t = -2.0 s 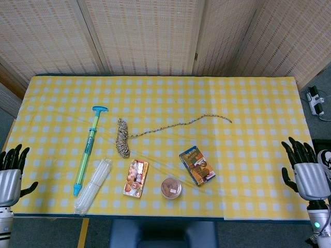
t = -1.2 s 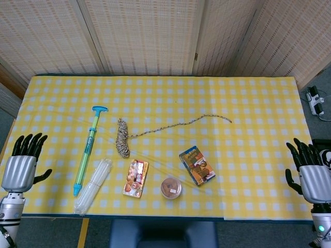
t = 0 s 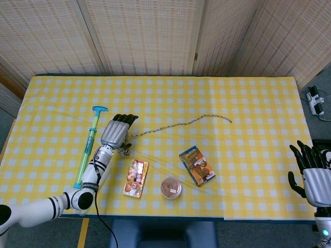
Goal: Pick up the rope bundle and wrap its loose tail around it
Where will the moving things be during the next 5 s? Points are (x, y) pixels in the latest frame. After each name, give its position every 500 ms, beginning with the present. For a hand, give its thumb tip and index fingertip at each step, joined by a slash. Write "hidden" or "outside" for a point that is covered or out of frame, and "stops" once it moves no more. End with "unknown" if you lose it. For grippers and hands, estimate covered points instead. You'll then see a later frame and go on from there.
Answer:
speckled rope bundle: (123, 138) (123, 138) (123, 135) (122, 135) (119, 136) (118, 136) (120, 134) (130, 137) (142, 145) (146, 155) (134, 142)
left robot hand: (131, 145)/(138, 117) (127, 148)/(132, 121) (118, 147)/(120, 125) (116, 146)/(117, 128) (113, 146)/(113, 130) (111, 144)/(112, 131) (113, 142)/(114, 130) (121, 144)/(124, 132) (132, 152)/(138, 139) (136, 161)/(142, 149) (125, 148)/(129, 137)
right robot hand: (290, 172)/(290, 145) (289, 173)/(288, 146) (288, 173)/(288, 146) (289, 173)/(289, 147) (289, 173)/(289, 147) (289, 174)/(289, 148) (283, 171)/(282, 145) (263, 158)/(257, 135) (231, 138)/(222, 124) (207, 146)/(197, 133) (198, 138)/(189, 127)

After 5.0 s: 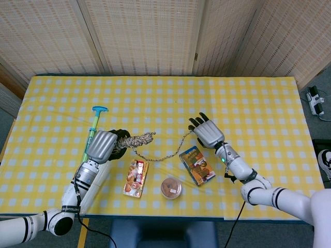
speckled rope bundle: (134, 142) (132, 142) (130, 143) (129, 144) (129, 144) (129, 144) (128, 145) (133, 142) (152, 146) (162, 148) (162, 140)
left robot hand: (125, 148)/(129, 137) (124, 149)/(127, 138) (122, 150)/(126, 138) (121, 150)/(124, 139) (121, 151)/(125, 139) (121, 151)/(124, 139) (121, 151)/(124, 140) (125, 148)/(129, 137) (142, 151)/(147, 140) (154, 154)/(158, 142) (157, 147)/(157, 135)
right robot hand: (198, 138)/(189, 127) (189, 136)/(181, 126) (187, 135)/(180, 126) (185, 134)/(180, 127) (185, 134)/(180, 128) (185, 135)/(181, 131) (184, 135)/(181, 132) (178, 131)/(176, 127) (165, 123)/(163, 120) (161, 119)/(160, 116) (159, 123)/(158, 120)

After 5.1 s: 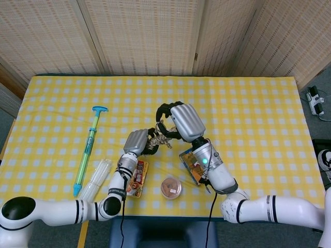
speckled rope bundle: (161, 138) (147, 123) (132, 108) (137, 111) (149, 126) (158, 144) (155, 145) (157, 146) (154, 138) (143, 123) (133, 115)
left robot hand: (157, 146)/(156, 134) (145, 131)/(143, 121) (131, 118)/(129, 108) (134, 121)/(133, 110) (144, 136)/(145, 122) (151, 151)/(155, 138) (148, 149)/(154, 138) (149, 151)/(154, 139) (146, 144)/(148, 132) (138, 131)/(139, 119) (130, 123)/(130, 111)
right robot hand: (159, 125)/(158, 121) (175, 139)/(173, 136) (190, 147)/(189, 143) (188, 142)/(188, 138) (179, 135)/(178, 131) (172, 131)/(170, 126) (166, 129)/(165, 125) (157, 135)/(157, 132) (153, 147)/(152, 143) (157, 154)/(151, 142) (184, 157)/(172, 131)

